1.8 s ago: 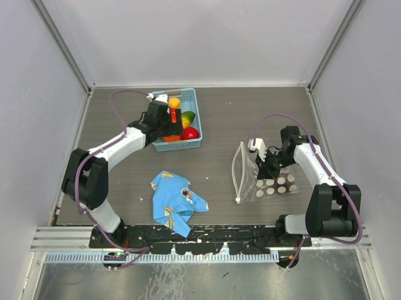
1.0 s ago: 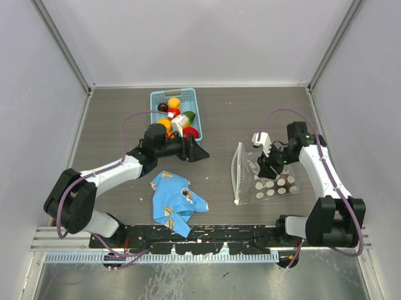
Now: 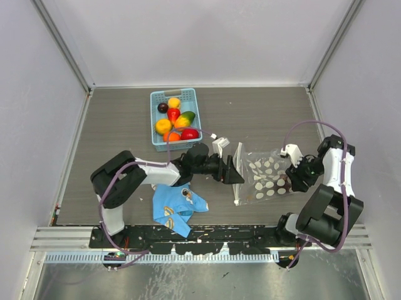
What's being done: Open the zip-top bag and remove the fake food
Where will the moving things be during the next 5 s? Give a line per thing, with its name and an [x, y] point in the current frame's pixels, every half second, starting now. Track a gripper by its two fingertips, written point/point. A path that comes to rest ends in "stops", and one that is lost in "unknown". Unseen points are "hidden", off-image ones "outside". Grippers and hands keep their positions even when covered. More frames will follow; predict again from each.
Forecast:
clear zip-top bag with white dots: [264, 175] [261, 174] [260, 173] [261, 171] [261, 170] [263, 167] [263, 167] [263, 167] [261, 167] [258, 168] [254, 173]
dark red fake apple: [286, 184] [281, 184] [278, 181] [277, 179] [276, 179] [273, 173] [273, 173] [273, 173] [273, 173] [270, 171] [261, 176]
robot's left gripper: [235, 176]/[244, 180] [244, 176]/[247, 178] [243, 179]/[244, 179] [235, 175]/[238, 176] [227, 169]/[231, 178] [230, 172]/[232, 177] [235, 171]/[237, 178] [236, 170]/[239, 177] [237, 170]/[240, 177] [239, 172]/[242, 181] [242, 169]/[246, 185]
robot's right gripper: [293, 189]/[298, 181] [288, 185]/[289, 183] [284, 180]/[284, 180] [287, 174]/[287, 174] [288, 177]/[289, 176] [292, 169]/[292, 169] [296, 172]/[302, 159] [290, 182]/[291, 162] [284, 179]/[283, 161] [282, 174]/[281, 170] [274, 176]/[274, 176]

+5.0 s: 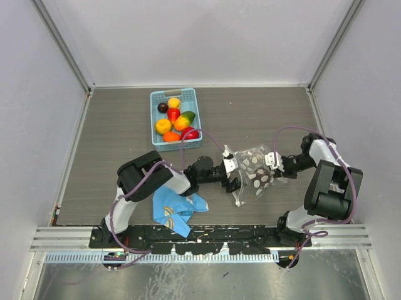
clear zip-top bag with white dots: [254, 173] [253, 175] [251, 175] [253, 175] [254, 175] [256, 175] [260, 174] [263, 170] [269, 165] [276, 159] [279, 158]
dark red fake apple: [260, 177] [259, 178] [257, 181] [251, 179] [246, 178] [241, 176] [242, 173] [241, 168] [241, 167] [235, 164] [223, 156]
robot's left gripper: [242, 169]/[247, 185] [246, 171]/[251, 188] [251, 172]/[257, 188] [253, 170]/[261, 187] [254, 172]/[260, 185] [247, 171]/[253, 183] [244, 169]/[251, 180] [242, 169]/[249, 177] [240, 167]/[247, 176] [234, 164]/[241, 174] [224, 158]/[232, 167]
robot's right gripper: [273, 176]/[273, 176] [271, 179]/[271, 179] [268, 182]/[268, 182] [263, 182]/[263, 182] [264, 181]/[264, 181] [277, 180]/[277, 180] [281, 178]/[281, 178] [288, 173]/[288, 173] [292, 169]/[292, 169] [300, 166]/[300, 166] [301, 166]/[313, 161]

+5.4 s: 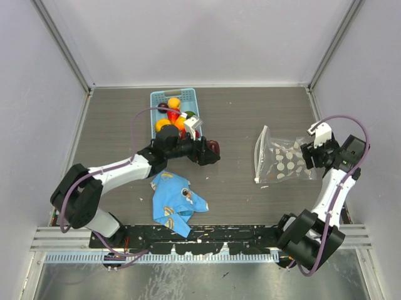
dark red fake apple: [212, 149] [193, 134] [178, 121] [170, 112] [164, 111] [162, 111] stops
robot's left gripper: [209, 149]/[218, 156] [188, 136]/[199, 141] [168, 122]/[182, 125] [163, 113]/[178, 115] [157, 109]/[173, 111] [151, 106]/[172, 109] [149, 105]/[170, 107] [152, 103]/[174, 104] [154, 109]/[173, 112] [145, 115]/[164, 119] [143, 116]/[162, 120]
robot's right gripper: [304, 155]/[319, 148] [270, 142]/[283, 131] [263, 151]/[274, 141] [263, 151]/[273, 141] [262, 151]/[273, 141] [262, 151]/[272, 141] [261, 151]/[272, 141] [263, 150]/[275, 140] [281, 142]/[299, 138] [303, 107]/[328, 101] [299, 99]/[324, 92]

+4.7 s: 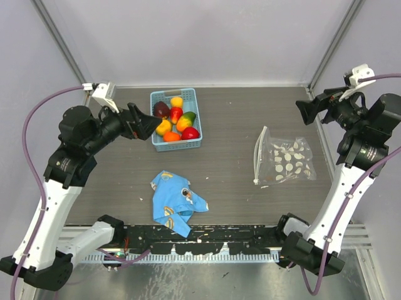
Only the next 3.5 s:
robot's left gripper: [141, 113]/[161, 118] [141, 117]/[161, 122] [145, 124]/[164, 127] [143, 126]/[163, 128] [141, 126]/[161, 129] stops
robot's right gripper: [299, 100]/[325, 90] [300, 101]/[325, 96] [301, 102]/[323, 104] [290, 104]/[313, 104] [291, 107]/[315, 105] stops

